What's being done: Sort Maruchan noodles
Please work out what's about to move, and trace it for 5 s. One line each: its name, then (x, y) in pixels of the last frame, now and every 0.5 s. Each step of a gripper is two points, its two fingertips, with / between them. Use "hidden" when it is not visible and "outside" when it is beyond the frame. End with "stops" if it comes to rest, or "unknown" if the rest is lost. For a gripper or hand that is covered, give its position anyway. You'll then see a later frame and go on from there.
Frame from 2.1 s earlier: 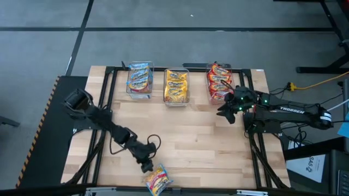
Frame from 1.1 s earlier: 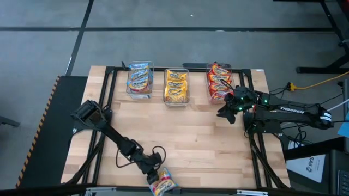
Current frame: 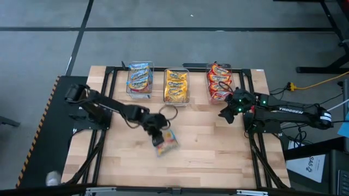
blue Maruchan noodle packet: (165, 142) (151, 142) (153, 143) (154, 143) (155, 144) (158, 144) (168, 143) (168, 143) (168, 143) (168, 143) (166, 133)
robot's left gripper: (163, 141)/(163, 141) (148, 138)/(149, 138) (150, 137)/(152, 139) (142, 145)/(144, 147) (135, 134)/(135, 134) (144, 148)/(144, 148) (168, 148)/(168, 148) (168, 133)/(168, 134) (167, 131)/(168, 134) (165, 130)/(167, 135) (165, 138)/(166, 140)

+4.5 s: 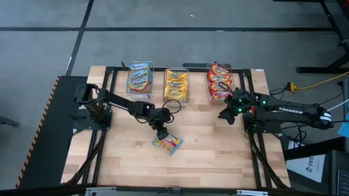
blue Maruchan noodle packet: (168, 143) (166, 133) (163, 123) (155, 106) (141, 85) (140, 85) (139, 87) stops
robot's left gripper: (165, 130)/(167, 135) (165, 138)/(166, 140) (167, 131)/(167, 131) (155, 98)/(155, 98) (136, 81)/(136, 81) (137, 81)/(137, 81) (135, 87)/(135, 87) (137, 92)/(138, 92) (139, 84)/(141, 87) (132, 99)/(135, 102) (133, 112)/(135, 116)
robot's right gripper: (218, 117)/(220, 114) (218, 117)/(220, 114) (218, 117)/(220, 114) (218, 117)/(220, 114) (218, 117)/(220, 114) (218, 117)/(220, 114) (218, 117)/(220, 114) (218, 117)/(220, 114) (218, 117)/(220, 114) (213, 111)/(214, 108) (213, 116)/(211, 110)

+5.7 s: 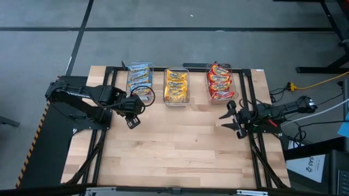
robot's left gripper: (133, 113)/(135, 117) (134, 113)/(136, 117) (134, 113)/(136, 117) (141, 103)/(144, 106) (148, 111)/(148, 116) (139, 110)/(139, 115) (138, 107)/(138, 112) stops

